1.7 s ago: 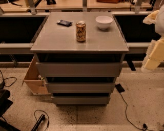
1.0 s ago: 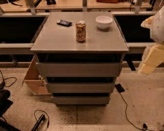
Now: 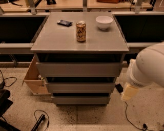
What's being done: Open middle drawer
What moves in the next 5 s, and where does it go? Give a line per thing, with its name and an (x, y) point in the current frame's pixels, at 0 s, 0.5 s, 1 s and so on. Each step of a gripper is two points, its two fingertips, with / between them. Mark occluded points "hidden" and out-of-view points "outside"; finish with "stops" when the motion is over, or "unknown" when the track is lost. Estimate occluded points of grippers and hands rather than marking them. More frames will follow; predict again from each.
robot gripper: (131, 60)/(124, 100) (126, 62)/(121, 102) (117, 67)/(114, 103) (107, 72)/(105, 104) (97, 78)/(96, 105) (95, 79)/(94, 105) (93, 79)/(92, 104) (91, 80)/(91, 102) (91, 82)/(90, 100) (92, 87)/(92, 96) (93, 89)/(93, 95)

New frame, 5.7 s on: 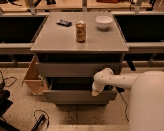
gray drawer: (80, 90) (80, 90) (80, 90) (80, 90) (80, 93) (80, 95) (80, 96) (80, 97) (80, 99) (80, 100) (80, 101)
robot gripper: (93, 91)/(94, 95) (93, 88)/(93, 99) (93, 85)/(93, 103) (93, 85)/(92, 106) (92, 100)/(91, 108) (92, 102)/(92, 108) (92, 105)/(93, 109) (93, 107)/(93, 112) (94, 110)/(95, 115) (95, 112)/(95, 117) (95, 113)/(96, 119)

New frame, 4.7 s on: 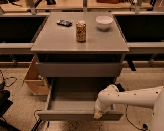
gray drawer: (80, 100) (80, 101) (80, 102) (80, 102) (80, 103) (80, 104) (80, 105) (80, 105) stops
robot gripper: (95, 112)/(95, 118) (96, 114)/(96, 120) (96, 115)/(96, 121) (96, 115)/(97, 122) (97, 116)/(97, 122) (97, 117)/(97, 123) (97, 119)/(97, 125) (97, 120)/(97, 126) (97, 122)/(98, 128) (97, 122)/(99, 129) (97, 118)/(100, 130)

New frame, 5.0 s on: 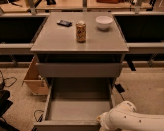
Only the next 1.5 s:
robot gripper: (97, 118)/(100, 130) (97, 109)/(104, 130) (103, 98)/(112, 127) (107, 89)/(118, 123)

